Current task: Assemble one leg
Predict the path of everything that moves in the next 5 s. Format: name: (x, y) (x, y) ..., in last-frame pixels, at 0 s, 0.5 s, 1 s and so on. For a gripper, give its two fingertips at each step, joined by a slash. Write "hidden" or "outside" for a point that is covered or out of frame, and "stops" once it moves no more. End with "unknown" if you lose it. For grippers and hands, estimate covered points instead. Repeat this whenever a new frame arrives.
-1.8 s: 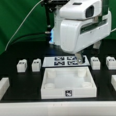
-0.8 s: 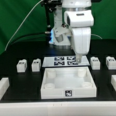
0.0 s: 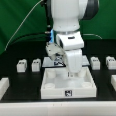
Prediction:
white square tabletop: (68, 83) (68, 83) (68, 83) (70, 84) (72, 84) (76, 85) (88, 88) (93, 90) stops
robot gripper: (71, 78)/(66, 67) (71, 78)/(66, 68) (71, 78)/(66, 68) (69, 74)/(68, 71) (69, 74)/(68, 72) (71, 74)/(70, 72) (82, 78)/(81, 75) (88, 80)/(87, 77) (88, 82)/(86, 76) (88, 84)/(85, 75) (88, 83)/(84, 72)

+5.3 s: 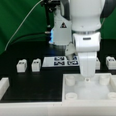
robot gripper: (87, 81)/(84, 71) (96, 64)/(97, 55) (100, 59)/(104, 53) (102, 57)/(110, 54) (105, 55)/(115, 55) (105, 58)/(115, 58) (105, 62)/(115, 61) (105, 64)/(115, 64) (107, 65)/(115, 64) (109, 65)/(115, 65) (109, 65)/(115, 65)

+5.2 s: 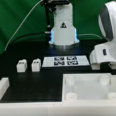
white table leg with tags: (113, 63) (109, 59) (105, 54) (102, 51) (101, 52) (101, 48) (110, 45) (114, 49) (114, 61) (115, 73) (114, 82)
robot gripper: (109, 65)/(115, 65) (104, 59)/(113, 58) (100, 52)/(110, 51) (96, 47)/(108, 45) (95, 48)/(107, 46) (94, 44)/(107, 42) (103, 41)/(115, 38) (107, 45)/(115, 42) (108, 56)/(115, 53) (108, 67)/(115, 64) (108, 76)/(115, 73)

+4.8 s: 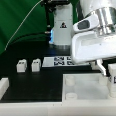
white table leg with tags: (115, 80) (114, 84) (114, 84) (114, 84) (114, 84) (113, 84) (113, 84) stops
robot gripper: (109, 74)/(115, 71) (107, 79)/(115, 76) (104, 80)/(115, 75) (101, 80)/(115, 74) (100, 76)/(115, 70) (99, 75)/(115, 69) (98, 76)/(115, 70) (98, 75)/(115, 69) (96, 72)/(115, 64) stops

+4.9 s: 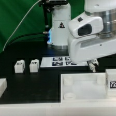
robot gripper: (95, 72)/(115, 64) (96, 77)/(115, 69) (97, 80)/(115, 73) (104, 80)/(115, 76) (102, 78)/(115, 78) (103, 77)/(115, 80) (104, 76)/(115, 81) (103, 76)/(115, 81) (100, 81)/(115, 78) (106, 79)/(115, 80) (107, 76)/(115, 85)

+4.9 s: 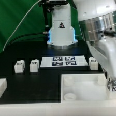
robot gripper: (107, 76)/(115, 84) (107, 74)/(115, 88) (101, 78)/(115, 80) (106, 79)/(115, 79) (107, 77)/(115, 80) (107, 75)/(115, 83) (102, 77)/(115, 82) (99, 80)/(115, 80) (98, 83)/(115, 79) (104, 79)/(113, 82) (111, 75)/(110, 85)

